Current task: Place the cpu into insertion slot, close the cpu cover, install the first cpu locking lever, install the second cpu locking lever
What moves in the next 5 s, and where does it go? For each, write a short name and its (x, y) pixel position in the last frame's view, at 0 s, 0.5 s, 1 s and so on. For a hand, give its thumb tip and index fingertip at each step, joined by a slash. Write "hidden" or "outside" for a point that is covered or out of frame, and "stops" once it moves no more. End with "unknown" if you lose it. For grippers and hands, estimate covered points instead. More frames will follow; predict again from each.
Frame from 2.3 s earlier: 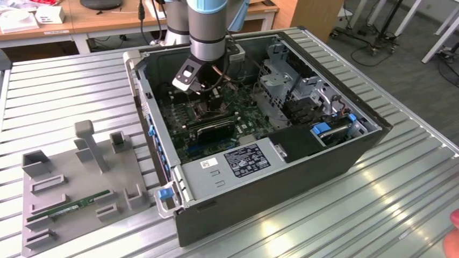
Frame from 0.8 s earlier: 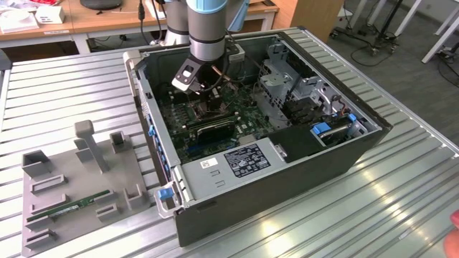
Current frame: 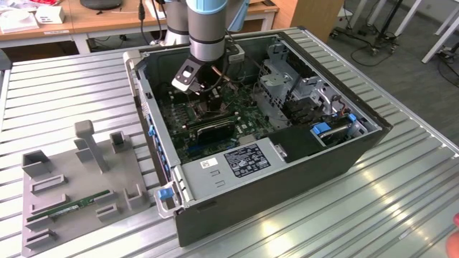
human hand: outside outside outside outside outside (443, 241)/(457, 219) (438, 240)/(455, 209) (437, 239)/(455, 207) stops

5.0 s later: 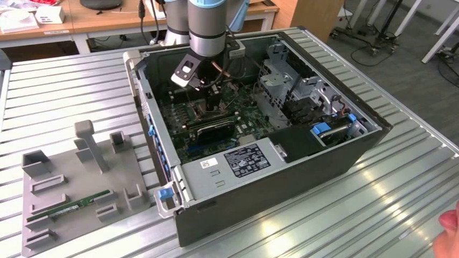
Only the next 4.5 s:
metal cpu socket cover: (212, 100) (211, 102) (210, 104) (208, 107) stops
human hand: (442, 237)/(458, 205) (443, 238)/(458, 210) (444, 239)/(458, 215) (446, 240)/(458, 220) (447, 241)/(458, 224) stops

